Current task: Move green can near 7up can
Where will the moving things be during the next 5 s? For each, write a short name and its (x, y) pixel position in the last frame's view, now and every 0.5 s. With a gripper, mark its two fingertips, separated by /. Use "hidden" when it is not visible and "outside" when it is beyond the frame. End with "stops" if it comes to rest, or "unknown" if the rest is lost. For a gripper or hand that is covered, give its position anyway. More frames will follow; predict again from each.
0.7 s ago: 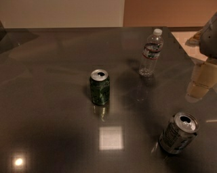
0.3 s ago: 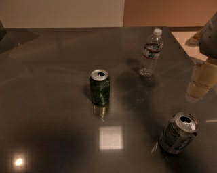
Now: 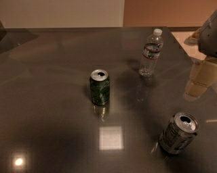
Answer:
green can: (100, 87) (100, 87) (100, 87) (100, 87) (100, 88) (100, 88) (100, 89) (106, 87) (113, 86) (129, 83) (142, 86)
robot gripper: (189, 99)/(185, 43) (166, 98)/(163, 46) (143, 99)/(140, 51) (125, 100)/(124, 54) (113, 99)/(113, 60) (105, 98)/(104, 67) (97, 96)/(96, 75) (105, 95)/(102, 72) (113, 94)/(108, 69) (131, 92)/(123, 67) (146, 94)/(135, 70)

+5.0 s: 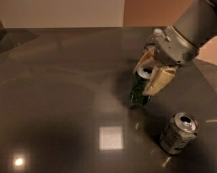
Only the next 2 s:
green can: (142, 86) (146, 94) (148, 101) (149, 106) (149, 107)
robot gripper: (146, 94)/(135, 70) (149, 103)/(140, 78) (149, 110)/(143, 84) (147, 114)/(145, 89) (146, 115)/(146, 91)

